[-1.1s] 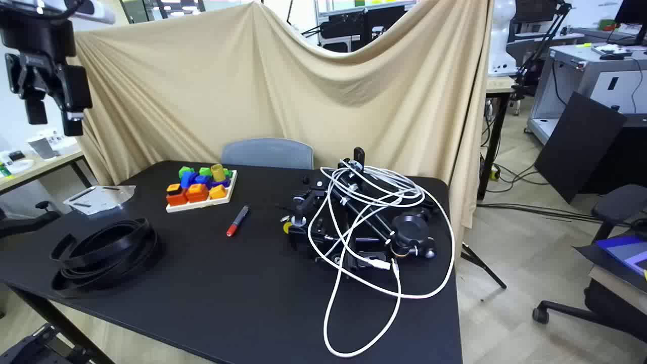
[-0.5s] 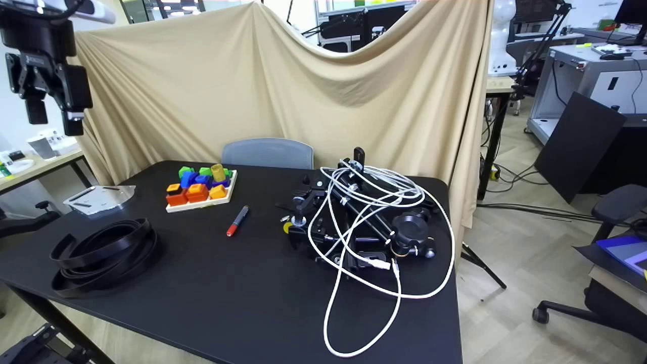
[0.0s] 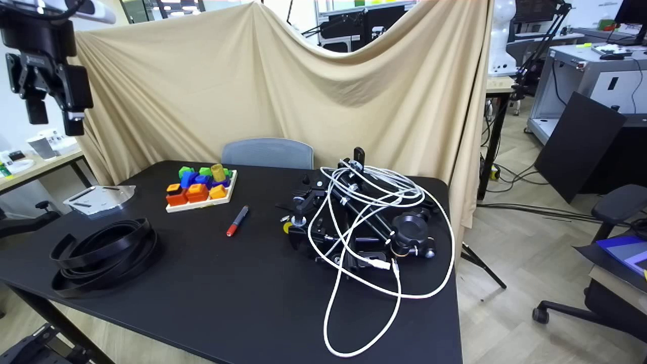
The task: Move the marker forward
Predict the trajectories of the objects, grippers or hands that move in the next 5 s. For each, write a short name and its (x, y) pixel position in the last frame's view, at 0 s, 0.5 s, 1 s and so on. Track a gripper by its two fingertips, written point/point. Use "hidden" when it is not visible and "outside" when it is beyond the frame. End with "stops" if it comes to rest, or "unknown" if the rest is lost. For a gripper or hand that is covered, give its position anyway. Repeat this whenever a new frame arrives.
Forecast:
gripper: (77, 135)/(44, 125) (154, 136)/(120, 133) (210, 162)/(178, 160) (225, 173)/(196, 171) (230, 172)/(201, 172) (242, 195)/(213, 197) (247, 213)/(220, 212) (248, 219)/(222, 217) (248, 224)/(229, 222) (243, 225)/(237, 224) (234, 223)/(228, 222)

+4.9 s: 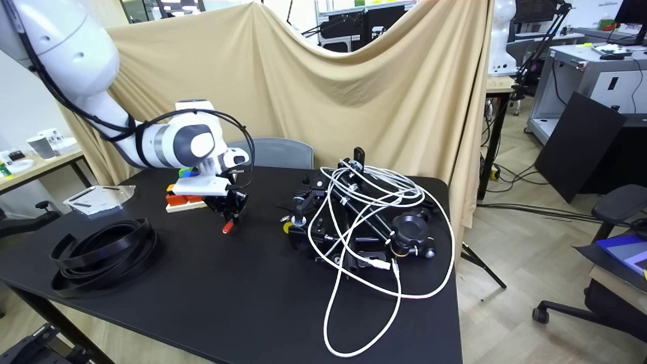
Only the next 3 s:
grey marker with red cap: (234, 217) (210, 218) (199, 232) (204, 246) (210, 256) stops
gripper: (237, 223)/(231, 223) (210, 222)/(204, 222) (201, 237)/(194, 237) (206, 251)/(199, 251) (212, 260)/(206, 260) (218, 265)/(210, 264) (224, 261)/(202, 259)

